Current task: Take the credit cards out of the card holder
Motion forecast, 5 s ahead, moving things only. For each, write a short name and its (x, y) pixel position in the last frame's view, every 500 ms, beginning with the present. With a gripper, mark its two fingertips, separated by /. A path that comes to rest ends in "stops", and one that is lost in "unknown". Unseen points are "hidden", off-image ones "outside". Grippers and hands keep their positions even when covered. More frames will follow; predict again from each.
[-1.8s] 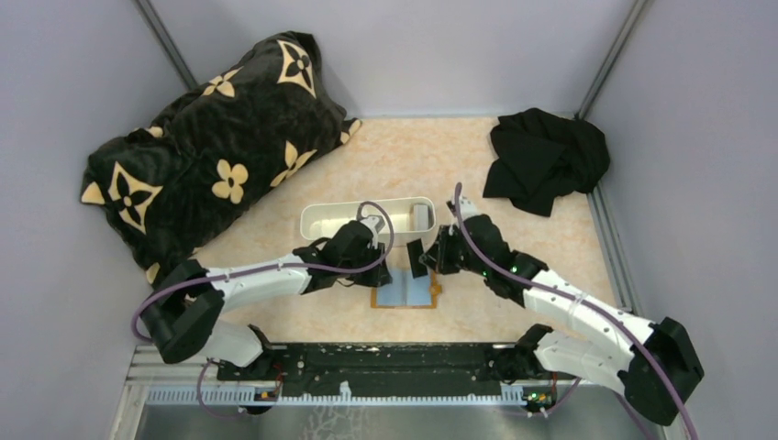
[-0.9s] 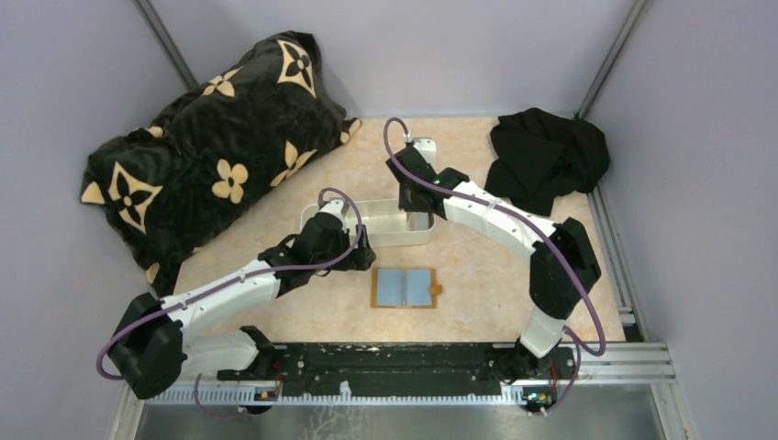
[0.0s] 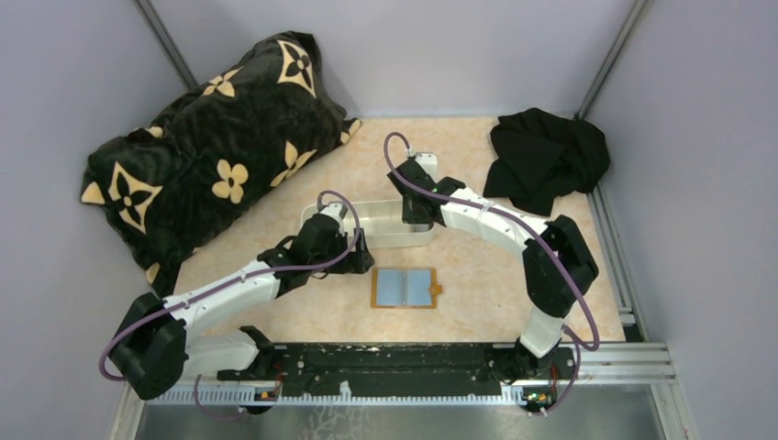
robot's left gripper: (343, 258)/(372, 260) (342, 260)/(371, 261) (342, 260)/(371, 261) (341, 260)/(370, 261) (340, 260)/(370, 261) (354, 260)/(372, 261) (374, 287)/(395, 292) (378, 292)/(399, 297) (384, 288)/(404, 294) (392, 286)/(412, 293) (411, 285)/(428, 292)
robot's right gripper: (412, 217)/(412, 217) (410, 218)/(410, 218) (412, 219)/(412, 219) (411, 220)/(411, 220) (408, 221)/(416, 221) (428, 213)/(433, 213) (422, 278)/(423, 278) (428, 287)/(428, 287) (419, 281)/(419, 281) (428, 283)/(428, 283) (439, 283)/(439, 283)

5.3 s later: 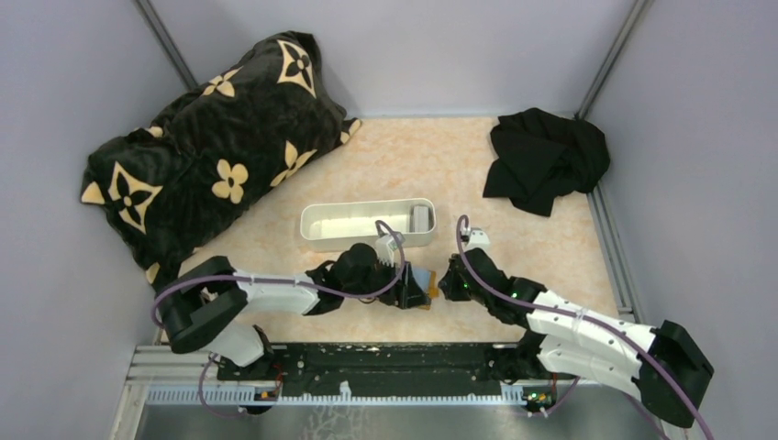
robot's left gripper: (413, 293)/(430, 300) (364, 248)/(386, 247) (370, 265)/(390, 264) (370, 280)/(388, 276) (374, 291)/(390, 285) (377, 287)/(394, 281) (378, 285)/(395, 279) (390, 279)/(406, 273) (391, 273)/(407, 268) (380, 284)/(398, 279) (385, 280)/(402, 274)
robot's right gripper: (439, 283)/(439, 283) (415, 296)/(416, 296) (415, 299)/(416, 298) (418, 283)/(419, 283) (418, 273)/(419, 273) (423, 278)/(424, 278) (421, 280)/(422, 280) (417, 277)/(418, 277) (432, 280)/(433, 280) (428, 279)/(429, 279) (419, 274)/(419, 274)

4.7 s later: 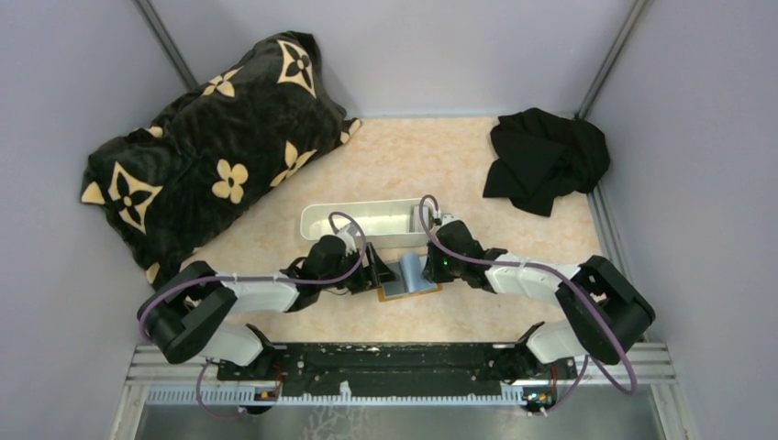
dark grey credit card: (393, 280) (393, 277) (393, 278) (393, 278) (393, 278) (394, 277) (397, 275) (403, 270) (409, 267) (416, 270) (421, 272)
robot's left gripper: (382, 283)/(399, 278) (385, 279)/(403, 274) (377, 276)/(396, 272) (380, 281)/(398, 277) (380, 279)/(399, 275) (382, 282)/(401, 278) (389, 275)/(408, 271) (396, 274)/(415, 270) (407, 272)/(425, 270) (416, 274)/(434, 272) (406, 274)/(425, 273)
robot's right gripper: (422, 275)/(423, 275) (421, 275)/(421, 275) (427, 279)/(427, 279) (428, 280)/(428, 280) (427, 280)/(427, 280) (427, 280)/(428, 280) (427, 280)/(427, 280) (428, 280)/(428, 280) (428, 282)/(429, 282) (441, 271)/(441, 271) (437, 278)/(437, 278)

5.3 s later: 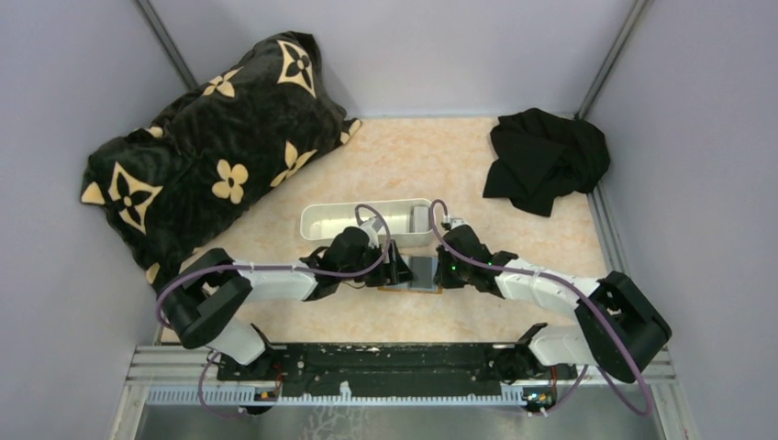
orange card holder with blue sleeves: (411, 272) (405, 271) (400, 271) (397, 269) (396, 269) (391, 269) (388, 269) (381, 268) stops
dark grey credit card: (421, 272) (415, 271) (410, 269) (404, 265) (399, 261) (396, 261) (392, 260) (384, 261) (368, 266) stops
robot's left gripper: (396, 278)/(416, 277) (391, 279)/(411, 278) (392, 280)/(412, 279) (392, 281)/(411, 280) (392, 281)/(411, 279) (386, 271)/(405, 271) (376, 275)/(397, 274) (350, 262)/(373, 261) (340, 274)/(363, 272) (337, 273)/(359, 270) (350, 268)/(371, 267)
robot's right gripper: (433, 280)/(434, 280) (427, 280)/(427, 280) (421, 279)/(421, 279) (415, 275)/(416, 275) (408, 269)/(408, 269) (407, 271)/(407, 271) (400, 268)/(400, 268) (391, 268)/(391, 268) (370, 265)/(370, 264) (370, 267)/(370, 267) (378, 275)/(378, 275)

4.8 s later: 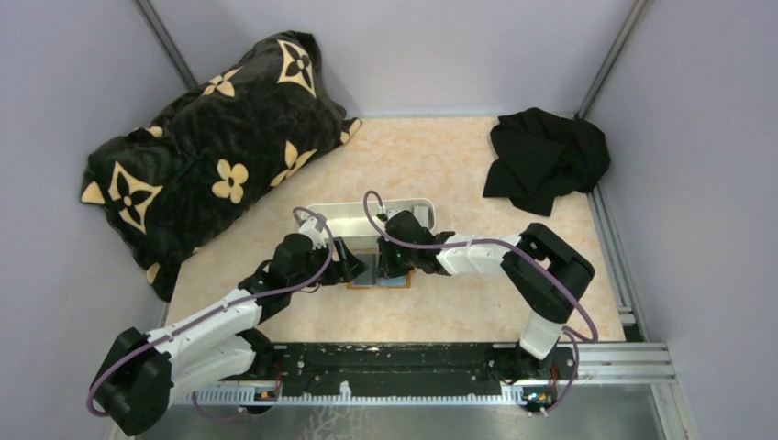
robot's left gripper: (346, 268)/(367, 266) (354, 267)/(374, 266) (358, 271)/(378, 267) (355, 270)/(375, 267) (358, 272)/(378, 268) (364, 271)/(382, 267) (364, 272)/(382, 268) (355, 274)/(375, 271) (358, 275)/(378, 271) (362, 269)/(380, 266) (362, 269)/(381, 266)

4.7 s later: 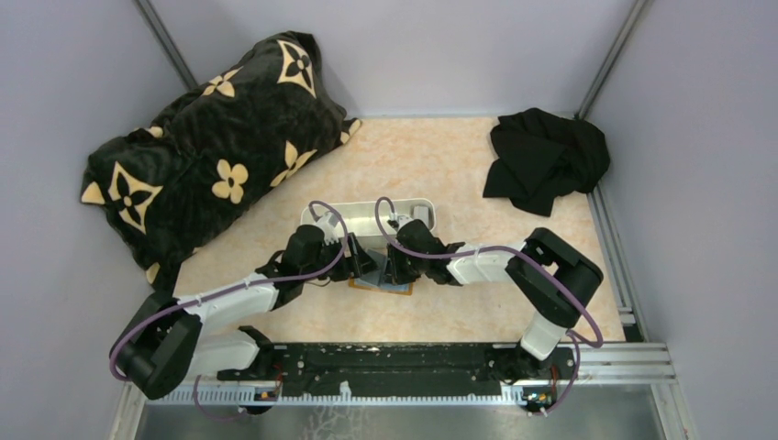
robot's left gripper: (362, 269)/(381, 266) (364, 267)/(382, 264) (364, 268)/(383, 265) (364, 275)/(383, 272) (363, 271)/(379, 270) (372, 269)/(386, 268) (377, 266)/(391, 264) (376, 267)/(390, 265) (379, 263)/(390, 261) stops
robot's right gripper: (382, 281)/(382, 281) (381, 281)/(381, 281) (380, 281)/(380, 281) (380, 281)/(380, 281) (383, 282)/(383, 282) (390, 281)/(394, 280) (388, 273)/(400, 271) (388, 275)/(405, 270) (369, 278)/(382, 274) stops

